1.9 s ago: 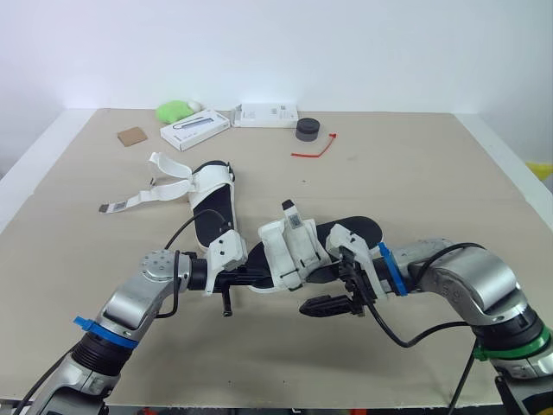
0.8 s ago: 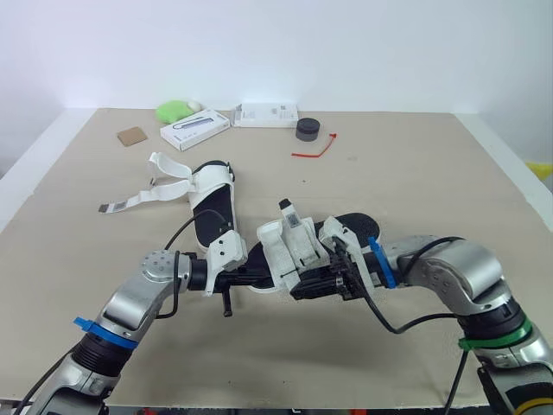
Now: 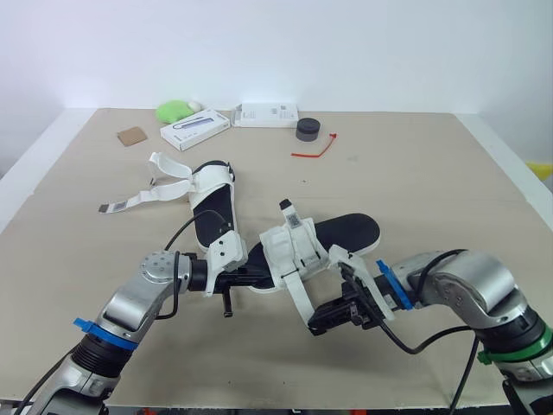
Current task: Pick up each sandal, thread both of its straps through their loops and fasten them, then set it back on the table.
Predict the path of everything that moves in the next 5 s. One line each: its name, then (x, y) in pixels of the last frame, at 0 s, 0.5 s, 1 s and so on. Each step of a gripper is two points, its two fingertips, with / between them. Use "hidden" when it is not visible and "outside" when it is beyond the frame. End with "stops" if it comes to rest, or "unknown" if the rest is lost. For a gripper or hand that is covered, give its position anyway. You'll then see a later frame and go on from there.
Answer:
right gripper: (308, 323)/(310, 330) (307, 325)/(308, 329) (302, 307)/(311, 319) (297, 288)/(314, 308) (291, 278)/(304, 295) (284, 269)/(292, 282) (278, 261)/(279, 269) (276, 246)/(272, 259) (274, 232)/(266, 250) (273, 208)/(260, 232) (254, 214)/(251, 230)

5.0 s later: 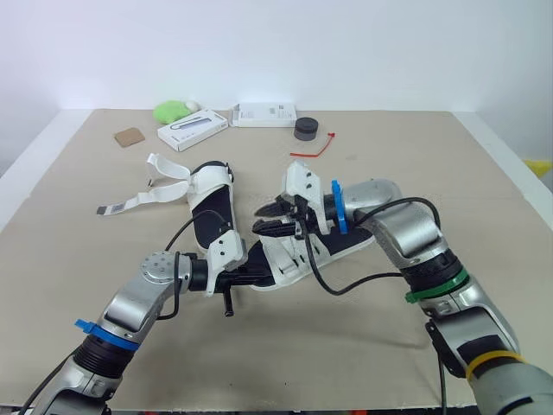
white and black sandal: (307, 246) (306, 246) (305, 246) (305, 246) (303, 249) (299, 256) (333, 236) (377, 208) (387, 203) stops
left gripper: (276, 273)/(276, 278) (274, 266)/(274, 271) (273, 259)/(273, 264) (263, 247)/(268, 267) (251, 235)/(264, 279) (250, 237)/(264, 281) (252, 233)/(267, 276) (254, 228)/(270, 269) (256, 229)/(271, 270) (257, 231)/(272, 272) (243, 220)/(266, 254)
right gripper: (254, 214)/(251, 230) (277, 196)/(274, 221) (300, 178)/(296, 211) (314, 184)/(311, 220) (310, 213)/(309, 242) (298, 226)/(301, 245) (335, 213)/(339, 224) (384, 195)/(390, 197) (390, 193)/(408, 189) (376, 199)/(357, 216) (348, 201)/(327, 231)

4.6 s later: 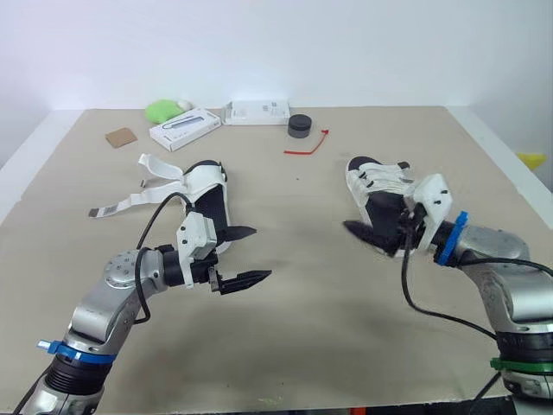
white and black sandal: (205, 201) (205, 201) (205, 201) (205, 200) (209, 202) (224, 229) (239, 256) (242, 264) (243, 268) stops
left gripper: (257, 231)/(272, 272) (239, 217)/(264, 249) (220, 203)/(256, 225) (207, 189)/(249, 204) (213, 187)/(247, 200) (227, 229)/(247, 239) (242, 270)/(247, 278) (244, 283)/(247, 290) (244, 288)/(248, 296) (244, 294)/(248, 303) (231, 274)/(234, 325)
right gripper: (373, 200)/(343, 223) (341, 202)/(323, 233) (310, 204)/(302, 243) (284, 206)/(286, 252) (284, 206)/(286, 252) (284, 206)/(286, 252) (284, 206)/(287, 253) (290, 214)/(293, 261) (296, 224)/(301, 271) (303, 233)/(309, 280) (301, 233)/(307, 279)

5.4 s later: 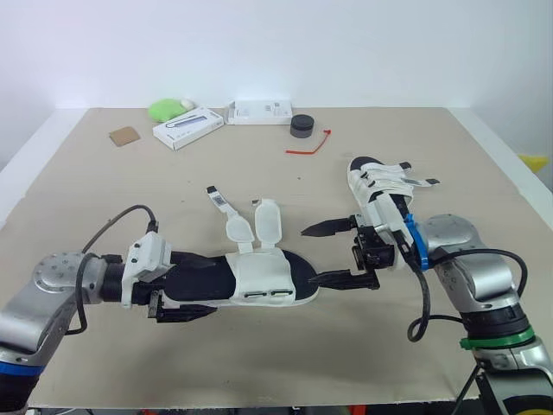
left gripper: (217, 263)/(218, 309) (210, 284)/(210, 287) (215, 278)/(215, 281) (221, 271)/(221, 274) (226, 265)/(226, 269) (230, 265)/(230, 269) (234, 269)/(234, 273) (208, 211)/(222, 226) (223, 204)/(222, 223) (234, 195)/(225, 216) (238, 193)/(233, 207)
right gripper: (301, 233)/(307, 280) (296, 234)/(303, 280) (297, 233)/(302, 275) (297, 246)/(299, 270) (293, 266)/(294, 270) (289, 272)/(290, 276) (288, 276)/(289, 279) stops

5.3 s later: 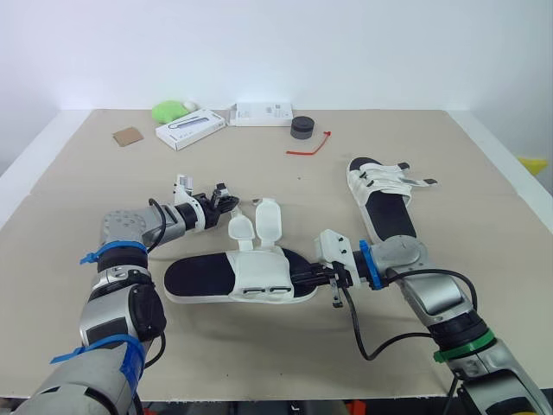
left gripper: (239, 199)/(237, 203) (236, 189)/(232, 200) (241, 204)/(230, 226) (249, 201)/(240, 220) (251, 201)/(247, 208) (252, 218)/(249, 222) (253, 239)/(250, 243) (254, 260)/(251, 264) (261, 251)/(259, 254) (251, 243)/(246, 271) (238, 259)/(238, 291)

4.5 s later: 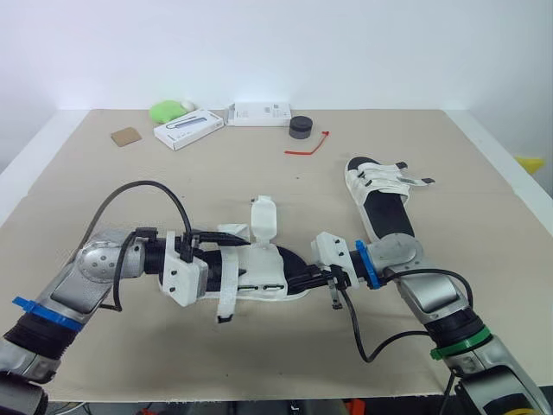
left gripper: (251, 243)/(246, 271) (238, 259)/(238, 291) (226, 276)/(230, 311) (213, 292)/(221, 331) (222, 300)/(226, 322) (232, 307)/(231, 313) (238, 292)/(237, 294) (244, 270)/(242, 273) (248, 261)/(246, 264) (251, 270)/(249, 272) (254, 278)/(252, 281)

